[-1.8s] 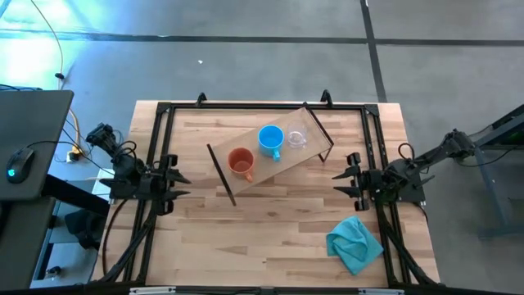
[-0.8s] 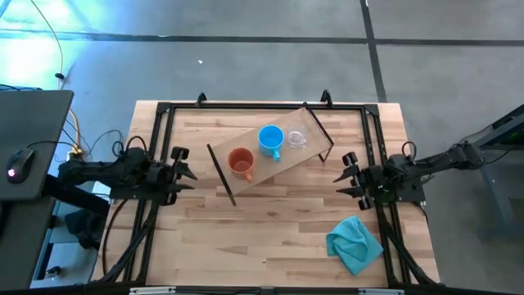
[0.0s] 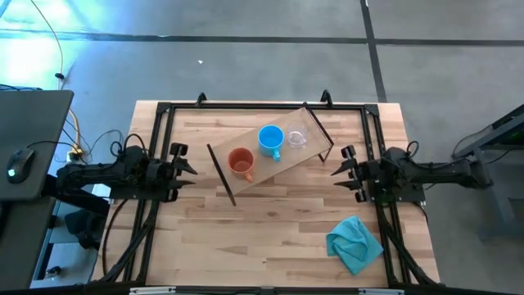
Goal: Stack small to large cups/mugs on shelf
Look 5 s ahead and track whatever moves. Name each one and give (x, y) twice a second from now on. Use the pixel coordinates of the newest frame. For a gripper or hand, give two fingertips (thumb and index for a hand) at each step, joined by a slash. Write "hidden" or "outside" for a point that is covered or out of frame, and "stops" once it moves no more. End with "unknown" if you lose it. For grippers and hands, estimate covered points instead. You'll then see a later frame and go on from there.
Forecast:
robot's left gripper: (197, 175)/(195, 183) (199, 176)/(197, 184) (201, 178)/(198, 185) (202, 178)/(199, 186) (199, 176)/(197, 184) (199, 176)/(196, 184) (195, 174)/(192, 182) (193, 173)/(190, 181) (185, 173)/(182, 182) stops
robot's right gripper: (334, 183)/(331, 176) (333, 183)/(330, 176) (331, 185)/(329, 178) (335, 184)/(332, 177) (345, 184)/(342, 176) (353, 184)/(351, 176) (358, 184)/(356, 176) (361, 186)/(359, 178) (362, 187)/(361, 179) (366, 188)/(364, 180) (370, 188)/(369, 180)

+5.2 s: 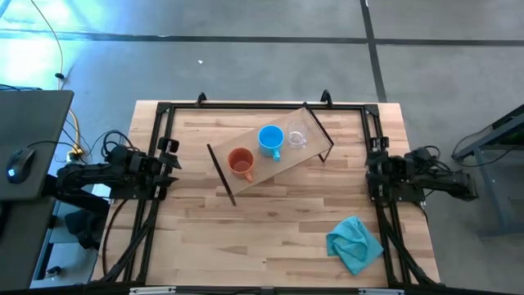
robot's left gripper: (181, 170)/(179, 178) (184, 158)/(183, 166) (186, 157)/(185, 165) (175, 155)/(175, 164) (183, 162)/(183, 171) (190, 162)/(190, 170) (165, 157)/(165, 166) (149, 148)/(150, 158) (176, 155)/(175, 164) (190, 161)/(188, 170) (197, 168)/(196, 176)
robot's right gripper: (366, 175)/(366, 166) (363, 159)/(363, 151) (358, 160)/(358, 152) stops

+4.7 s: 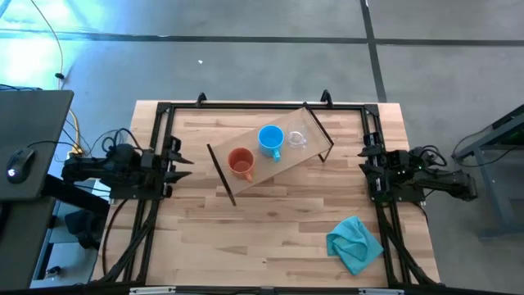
robot's left gripper: (193, 164)/(192, 172) (196, 166)/(195, 175) (201, 172)/(199, 180) (205, 175)/(204, 182) stops
robot's right gripper: (360, 163)/(358, 155) (360, 163)/(359, 155) (353, 165)/(351, 157) (349, 172)/(346, 165) (349, 180)/(345, 173) (347, 187)/(342, 181) (348, 193)/(343, 187) (336, 189)/(333, 182) (332, 183)/(330, 176) stops

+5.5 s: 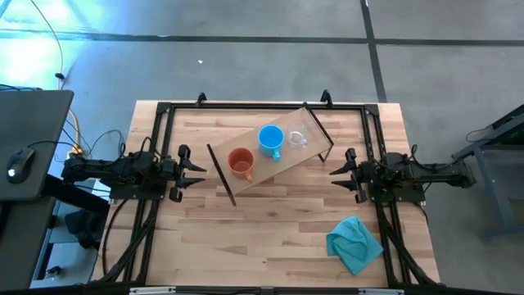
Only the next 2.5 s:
human hand: outside outside outside (1, 174)/(16, 166) (2, 162)/(15, 152) (1, 164)/(12, 154)

